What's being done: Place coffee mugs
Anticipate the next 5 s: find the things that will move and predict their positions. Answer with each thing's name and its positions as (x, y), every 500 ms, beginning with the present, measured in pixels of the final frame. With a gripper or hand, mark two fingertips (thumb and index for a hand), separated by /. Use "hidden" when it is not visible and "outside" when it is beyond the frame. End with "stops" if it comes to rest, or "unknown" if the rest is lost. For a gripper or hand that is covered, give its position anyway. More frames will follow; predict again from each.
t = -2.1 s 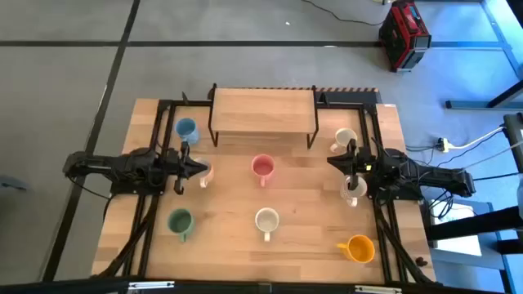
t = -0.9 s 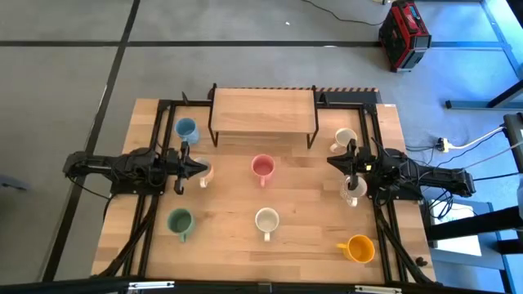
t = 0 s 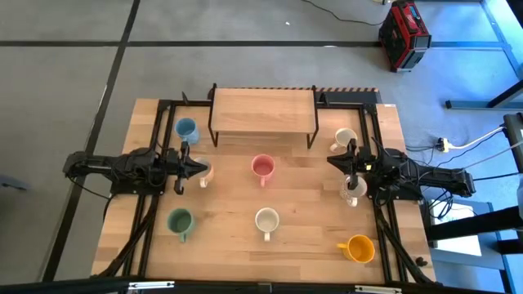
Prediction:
robot's left gripper: (208, 168)/(208, 168) (207, 167)/(207, 167) (206, 156)/(206, 156) (206, 155)/(206, 155) (206, 154)/(206, 155) (205, 148)/(205, 148) stops
robot's right gripper: (327, 161)/(327, 160) (333, 152)/(332, 152) (334, 141)/(334, 140) (312, 143)/(312, 142) (295, 143)/(295, 143) (283, 156)/(284, 154) (276, 180)/(278, 173) (266, 192)/(268, 184) (258, 189)/(261, 181) (254, 185)/(258, 177) (254, 181)/(257, 175)

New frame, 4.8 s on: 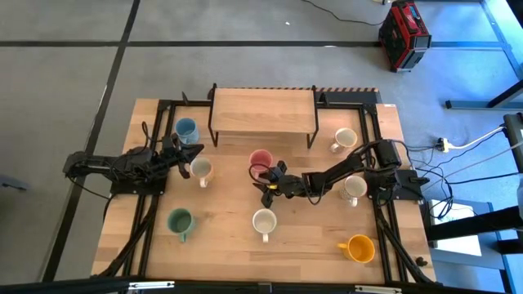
robot's left gripper: (204, 146)/(204, 146) (203, 144)/(203, 144) (203, 144)/(203, 144) (203, 144)/(203, 144) (206, 150)/(206, 150) (211, 156)/(211, 156) (227, 160)/(228, 160) (240, 156)/(240, 156) (251, 157)/(252, 158) (251, 175)/(251, 175) (256, 178)/(256, 179)

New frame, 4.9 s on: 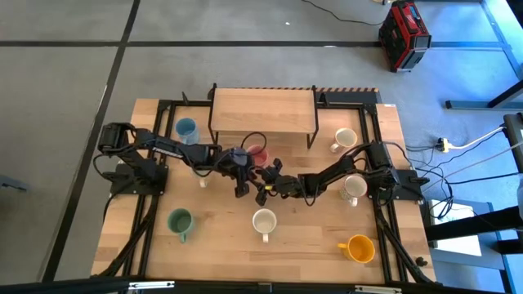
pink mug: (257, 158) (257, 158) (256, 159) (254, 163) (257, 161) (282, 132) (297, 99) (298, 82) (300, 87) stops
robot's left gripper: (257, 178)/(257, 179) (251, 171)/(251, 172) (247, 163)/(247, 164) (245, 163)/(245, 164) (233, 156)/(233, 157) (230, 154)/(230, 154) (229, 147)/(229, 147) (229, 144)/(229, 144) stops
robot's right gripper: (248, 179)/(252, 172) (248, 180)/(252, 173) (241, 179)/(245, 172) (242, 178)/(242, 177) (246, 182)/(246, 182) (268, 155)/(269, 154) (287, 118)/(287, 117) (288, 98)/(288, 98) (291, 102)/(291, 102) stops

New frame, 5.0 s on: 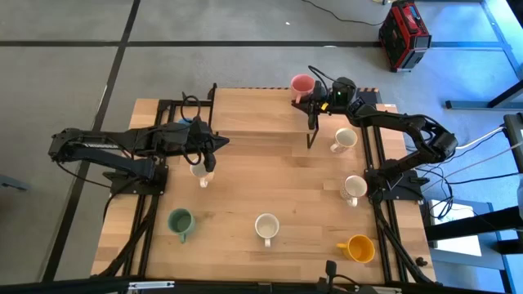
robot's left gripper: (229, 140)/(229, 140) (229, 140)/(229, 140) (229, 140)/(229, 140) (229, 140)/(229, 140) (229, 139)/(229, 140) (227, 137)/(230, 144) (230, 165)/(229, 174) (228, 181)/(227, 190) (210, 173)/(211, 180) (183, 137)/(189, 144) (188, 129)/(193, 135)
robot's right gripper: (291, 105)/(292, 104) (292, 106)/(292, 102) (296, 107)/(298, 101) (301, 108)/(304, 102) (306, 112)/(308, 106) (293, 151)/(293, 144) (293, 177)/(294, 171) (275, 199)/(275, 192) (270, 196)/(273, 186) (280, 191)/(284, 179) (287, 191)/(292, 179)

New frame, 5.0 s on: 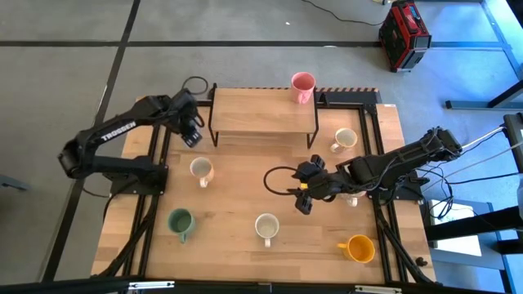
blue mug: hidden hidden hidden hidden hidden hidden (220, 139) (234, 154) hidden hidden hidden
robot's left gripper: (188, 129)/(193, 135) (189, 131)/(194, 136) (191, 133)/(196, 138) (192, 138)/(193, 138) (185, 126)/(185, 126) (192, 122)/(192, 123) (224, 148)/(225, 149) (245, 170)/(245, 170) (252, 178)/(252, 179) (252, 178)/(255, 182) (247, 173)/(250, 179)

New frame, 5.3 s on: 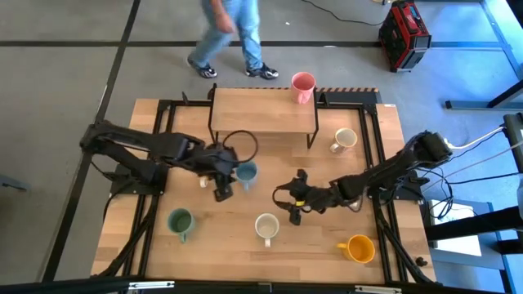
blue mug: (246, 173) (246, 173) (246, 173) (246, 173) (245, 168) (246, 163) (244, 161) (243, 160) (244, 167) (253, 160) (259, 142)
person's hand: (234, 28)/(230, 33) (293, 38)/(289, 43) (353, 48)/(348, 53) (372, 39)/(365, 42) (430, 30)/(424, 33) (477, 24)/(473, 29) (489, 16)/(485, 20) (379, 7)/(376, 11) outside outside outside
robot's left gripper: (234, 173)/(235, 180) (207, 173)/(208, 180) (203, 171)/(204, 178) (203, 171)/(204, 177) (203, 171)/(204, 178) (203, 171)/(204, 177) (203, 170)/(205, 177) (203, 170)/(205, 177) (204, 170)/(205, 177) (203, 169)/(204, 176) (196, 157)/(196, 163)
robot's right gripper: (273, 201)/(276, 189) (256, 203)/(259, 192) (243, 197)/(249, 187) (240, 195)/(247, 186) (236, 191)/(242, 181) (246, 183)/(253, 174) (247, 174)/(252, 170) (250, 173)/(251, 172) (251, 181)/(252, 180) (262, 173)/(263, 172) (266, 146)/(267, 146)

